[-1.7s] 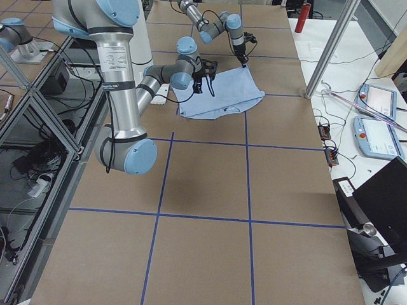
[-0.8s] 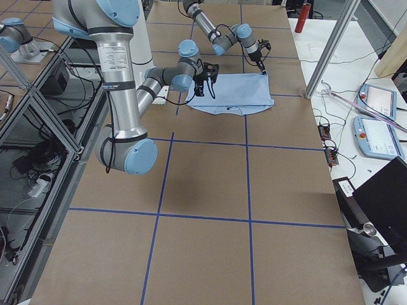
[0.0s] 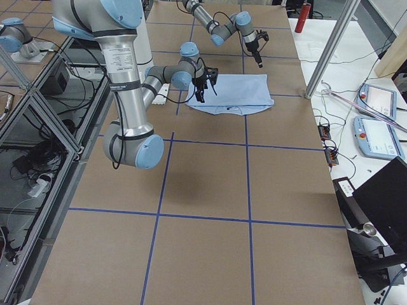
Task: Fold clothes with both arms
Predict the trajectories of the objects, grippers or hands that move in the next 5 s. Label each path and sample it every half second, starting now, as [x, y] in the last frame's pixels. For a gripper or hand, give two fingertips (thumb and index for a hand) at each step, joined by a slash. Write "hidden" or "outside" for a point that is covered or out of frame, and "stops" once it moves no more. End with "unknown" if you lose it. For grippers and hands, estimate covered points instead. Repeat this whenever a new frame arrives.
robot's left gripper: [258, 62]/[261, 68] [244, 50]/[247, 56] [239, 49]/[241, 56] stops
robot's right gripper: [206, 89]/[203, 102] [201, 88]/[201, 99] [194, 93]/[197, 103] [195, 98]/[197, 102] [195, 99]/[197, 102] [195, 98]/[197, 101] [195, 96]/[197, 99] [194, 98]/[196, 100] [194, 99]/[195, 101] [197, 99]/[197, 99] [201, 104]/[201, 104]

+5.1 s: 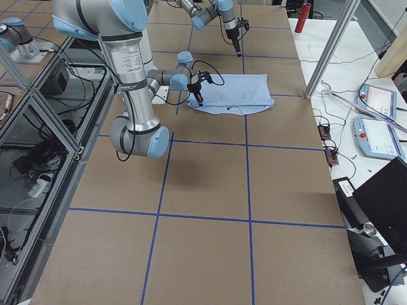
light blue shirt: [230, 93] [228, 96] [225, 98] [223, 100] stops
robot's right gripper: [201, 105]/[201, 105] [193, 114]/[193, 114] [188, 115]/[189, 119] [199, 98]/[201, 108] [207, 98]/[209, 107] [207, 102]/[209, 108] [206, 105]/[207, 109] [204, 108]/[204, 108] [205, 109]/[205, 109] [209, 114]/[209, 114] [204, 121]/[204, 121]

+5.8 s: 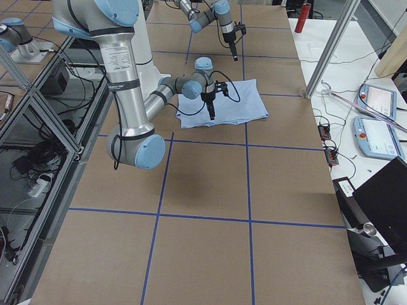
robot's left gripper: [235, 55]/[236, 61] [237, 68]/[239, 74] [248, 74]/[250, 80] [255, 75]/[257, 81] [256, 77]/[258, 82] [258, 80]/[258, 82] stops
robot's right gripper: [209, 110]/[212, 120] [216, 99]/[219, 110] [217, 94]/[221, 105] stops

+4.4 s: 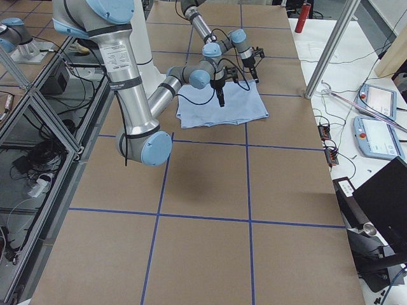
robot's left gripper: [257, 80]/[257, 83] [257, 82]/[257, 82] [261, 79]/[261, 79] [267, 75]/[267, 76] [261, 73]/[262, 78] [239, 62]/[241, 67] [216, 69]/[221, 74] [198, 79]/[203, 84] [189, 82]/[194, 87] [182, 84]/[186, 90] [176, 86]/[180, 92]

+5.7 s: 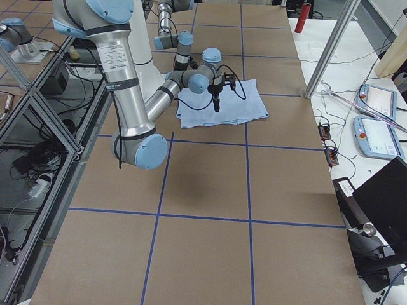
robot's left gripper: [175, 87]/[179, 92] [175, 87]/[178, 92] [175, 88]/[177, 92] [176, 90]/[177, 91] [178, 90]/[178, 90] [179, 83]/[179, 83] stops
robot's right gripper: [216, 99]/[217, 111] [216, 99]/[217, 112] [216, 100]/[217, 112] [216, 100]/[217, 113] [216, 100]/[217, 113] [215, 100]/[217, 112] [211, 98]/[209, 110] [199, 95]/[194, 107] [188, 99]/[181, 109] [185, 103]/[178, 113] [184, 105]/[177, 114]

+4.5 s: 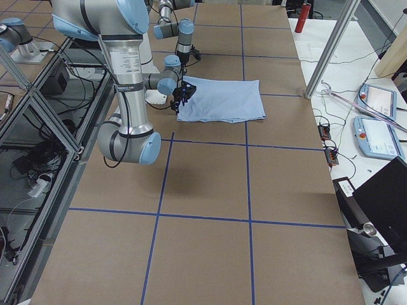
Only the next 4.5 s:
light blue shirt: [220, 100] [220, 100] [220, 100] [220, 100] [219, 100] [218, 98] [221, 98] [223, 98] [226, 99] [232, 101]
human hand on the right: outside outside outside outside outside [83, 94]/[93, 103] [74, 124]/[84, 131] [65, 154]/[74, 160] [49, 177]/[58, 181] [21, 188]/[28, 190]
robot's left gripper: [180, 81]/[180, 81] [180, 80]/[180, 81] [180, 81]/[180, 81] [180, 81]/[180, 81] [180, 77]/[180, 78] [177, 72]/[177, 72] [176, 67]/[176, 67] [192, 65]/[192, 65] [220, 71]/[220, 71] [252, 74]/[253, 74]
robot's right gripper: [185, 103]/[178, 113] [184, 105]/[177, 114] [182, 108]/[179, 112] [181, 109]/[180, 110] [181, 105]/[181, 106] [179, 98]/[179, 98] [176, 95]/[176, 95] [196, 95]/[196, 95] [224, 97]/[224, 98] [250, 104]/[248, 107]

